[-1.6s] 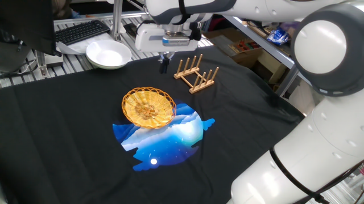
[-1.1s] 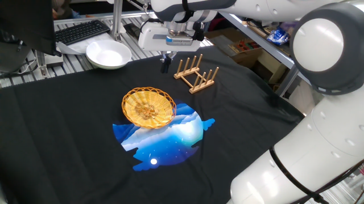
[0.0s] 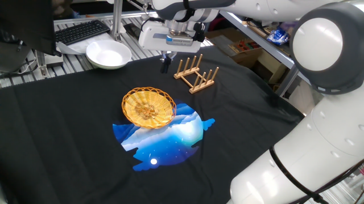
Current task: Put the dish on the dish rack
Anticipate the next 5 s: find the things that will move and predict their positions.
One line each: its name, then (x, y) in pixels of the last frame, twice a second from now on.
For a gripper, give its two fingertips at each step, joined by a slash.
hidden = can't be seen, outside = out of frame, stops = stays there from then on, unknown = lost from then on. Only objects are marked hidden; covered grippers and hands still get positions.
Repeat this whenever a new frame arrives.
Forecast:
gripper: (163, 72)/(163, 72) (163, 73)/(163, 73) (163, 73)/(163, 73) (165, 76)/(165, 76) (174, 84)/(174, 84) (180, 90)/(180, 90) (181, 92)/(181, 92) (181, 96)/(181, 96) stops

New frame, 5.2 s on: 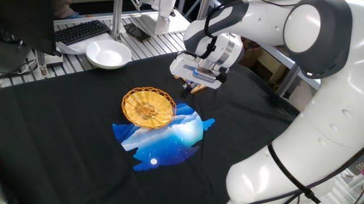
gripper: (182, 97)/(182, 97) (180, 99)/(180, 99) (178, 103)/(178, 103) (179, 105)/(179, 105) (178, 107)/(178, 107) (178, 107)/(178, 107) (178, 107)/(178, 107) (187, 111)/(170, 106) (185, 115)/(169, 110) (184, 116)/(168, 110) (181, 116)/(165, 110)

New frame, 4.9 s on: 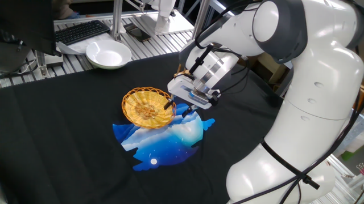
gripper: (182, 117)/(166, 110) (178, 116)/(163, 108) (176, 115)/(161, 107) (174, 115)/(159, 106) stops

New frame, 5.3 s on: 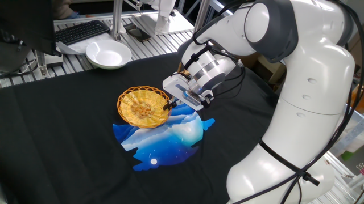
woven wicker dish: (144, 107) (146, 106) (148, 105) (151, 105) (154, 104) (158, 100) (163, 95) (168, 92) (174, 87) (178, 83) (184, 79)
gripper: (172, 114)/(158, 106) (167, 108)/(167, 107) (170, 105)/(170, 104) (173, 104)/(172, 103) (177, 98)/(177, 98) (180, 93)/(180, 93) (182, 91)/(181, 91) (189, 79)/(188, 79) (193, 73)/(193, 73) (194, 72)/(194, 72) (201, 63)/(200, 63)

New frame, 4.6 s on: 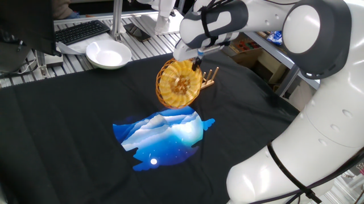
woven wicker dish: (179, 83) (185, 78) (191, 72) (193, 68) (195, 65) (196, 64) (198, 62) (199, 61) (198, 61) (197, 60) (203, 57)
gripper: (195, 71)/(194, 71) (202, 61)/(202, 61) (205, 54)/(204, 54) (206, 50)/(206, 50) (208, 46)/(208, 47) (209, 45)/(209, 45) (212, 43)/(211, 43) (211, 43)/(210, 44) (211, 44)/(210, 44) (211, 44)/(210, 44) (214, 40)/(214, 40)

